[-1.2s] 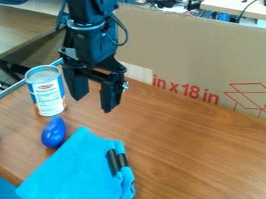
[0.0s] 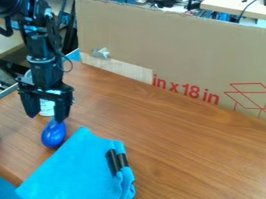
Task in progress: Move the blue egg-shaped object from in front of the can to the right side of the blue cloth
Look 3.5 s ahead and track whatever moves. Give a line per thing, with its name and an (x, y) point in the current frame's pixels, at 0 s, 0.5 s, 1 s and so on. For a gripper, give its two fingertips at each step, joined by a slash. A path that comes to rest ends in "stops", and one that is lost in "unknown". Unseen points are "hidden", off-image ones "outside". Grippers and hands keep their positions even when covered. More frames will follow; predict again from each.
blue plastic egg: (54, 133) (51, 127) (47, 121) (88, 108) (157, 112) (200, 154) (208, 166) (211, 171)
black robot gripper: (33, 116)/(59, 122) (34, 119)/(60, 124) (35, 121)/(61, 126) (79, 112)/(103, 118) (147, 115)/(172, 125) (187, 154)/(216, 168) (192, 156)/(223, 172) (192, 148)/(226, 165)

